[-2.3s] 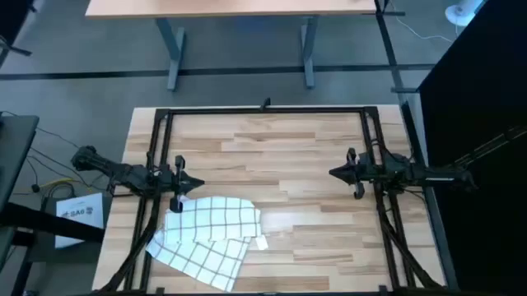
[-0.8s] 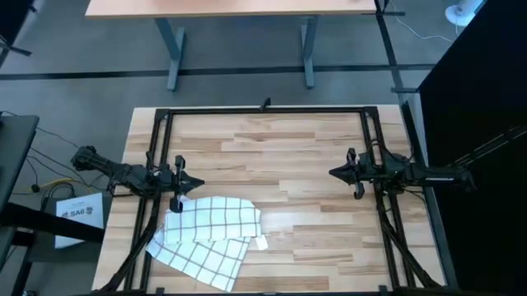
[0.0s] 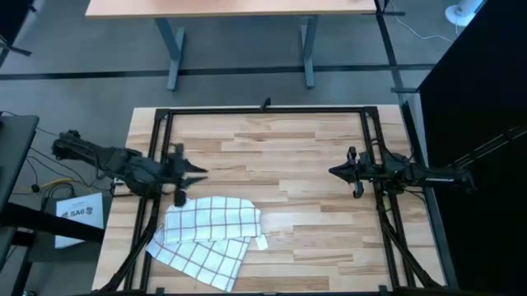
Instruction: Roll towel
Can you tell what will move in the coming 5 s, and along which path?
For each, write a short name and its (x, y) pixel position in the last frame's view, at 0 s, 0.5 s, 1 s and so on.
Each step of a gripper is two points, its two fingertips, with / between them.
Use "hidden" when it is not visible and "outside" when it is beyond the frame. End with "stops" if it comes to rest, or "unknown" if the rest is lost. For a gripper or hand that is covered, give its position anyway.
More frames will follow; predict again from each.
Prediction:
white checkered towel: (209, 238) (209, 238) (209, 238) (212, 237) (218, 234) (223, 232) stops
left gripper: (208, 171)/(207, 178) (197, 232)/(189, 243) (189, 255)/(179, 264) (192, 252)/(184, 258) (196, 245)/(190, 249) (199, 238)/(196, 240) (203, 234)/(198, 238) (206, 231)/(199, 238) (209, 228)/(199, 238) (208, 227)/(200, 236) (206, 228)/(202, 233)

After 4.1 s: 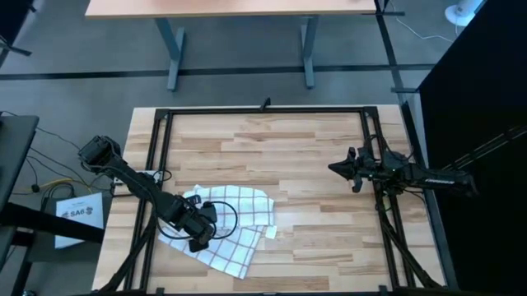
white checkered towel: (222, 228) (223, 228) (224, 228) (228, 227) (235, 220) (252, 200) (277, 164) (277, 193) stops
left gripper: (209, 227)/(199, 238) (207, 228)/(201, 235) (206, 228)/(202, 232) (207, 221)/(205, 223) (215, 209)/(213, 211) (239, 189)/(237, 191) (273, 159)/(272, 163) (259, 174)/(257, 183) (256, 172)/(252, 187) stops
right gripper: (328, 165)/(328, 167) (327, 166)/(327, 168) (326, 167)/(326, 168) (326, 167)/(326, 169) (326, 167)/(326, 168) (326, 166)/(326, 167) (326, 165)/(326, 166) (325, 169)/(326, 172) (318, 183)/(319, 189) (313, 191)/(315, 200) (311, 196)/(313, 204)

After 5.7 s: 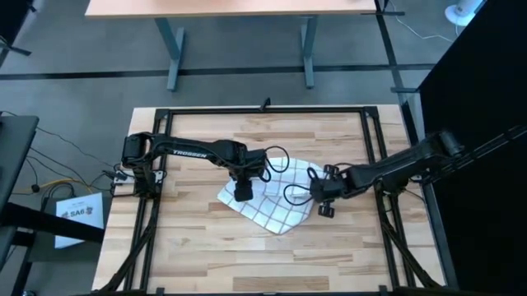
white checkered towel: (274, 193) (275, 191) (278, 185) (282, 180) (281, 181) (280, 184) (278, 186) (275, 185) stops
left gripper: (250, 175)/(247, 190) (252, 177)/(249, 192) (253, 177)/(250, 192) (256, 176)/(252, 191) (255, 181)/(251, 195) (249, 190)/(243, 203) (245, 195)/(237, 208) (245, 190)/(238, 203) (245, 185)/(239, 198) stops
right gripper: (315, 197)/(315, 199) (313, 164)/(314, 167) (317, 138)/(318, 141) (315, 139)/(317, 144) (306, 154)/(308, 163) (303, 161)/(307, 172) (299, 167)/(304, 179) (294, 167)/(298, 180) (288, 168)/(293, 180) (289, 168)/(292, 176) (291, 169)/(292, 172)

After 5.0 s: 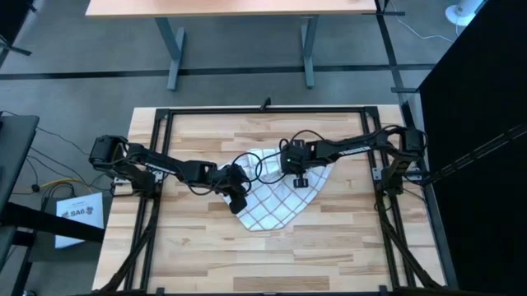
white checkered towel: (272, 183) (275, 174) (278, 164) (278, 168) (276, 183) (278, 186) (264, 187) (259, 185) (263, 184) stops
left gripper: (245, 184)/(240, 197) (254, 181)/(247, 193) (262, 177)/(255, 190) (264, 190)/(257, 202) (259, 214)/(251, 225) (256, 221)/(247, 232) (240, 221)/(231, 232) (233, 207)/(224, 218) (233, 190)/(224, 201) (231, 171)/(222, 183) (232, 175)/(223, 186)
right gripper: (291, 169)/(292, 172) (289, 154)/(290, 157) (287, 140)/(289, 143) (288, 136)/(290, 138) (291, 134)/(293, 137) (298, 127)/(300, 129) (301, 136)/(308, 143) (300, 153)/(308, 162) (301, 168)/(309, 178) (300, 190)/(309, 201) (290, 166)/(299, 176)

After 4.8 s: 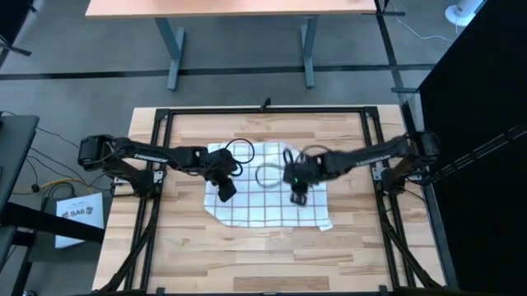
right gripper: (291, 177)/(299, 188) (289, 150)/(300, 159) (281, 151)/(292, 159) (280, 152)/(291, 159) (280, 152)/(291, 160) (280, 152)/(290, 160) (281, 155)/(290, 161) (285, 156)/(292, 161) (286, 156)/(292, 160) (286, 157)/(290, 160) (292, 153)/(295, 155)

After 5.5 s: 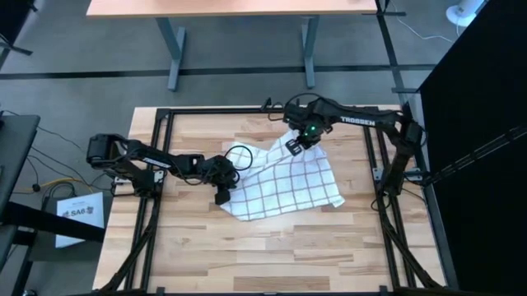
left gripper: (232, 178)/(224, 192) (232, 179)/(224, 192) (232, 179)/(224, 192) (230, 182)/(221, 195) (226, 176)/(217, 188) (225, 167)/(215, 178) (221, 167)/(212, 178) (210, 187)/(203, 194) (212, 190)/(208, 194) (211, 200)/(208, 203) (210, 206)/(207, 208)
right gripper: (302, 145)/(305, 146) (311, 133)/(314, 135) (317, 124)/(322, 126) (314, 133)/(324, 140) (308, 159)/(319, 168) (310, 178)/(321, 187) (305, 167)/(315, 177) (302, 171)/(313, 181) stops

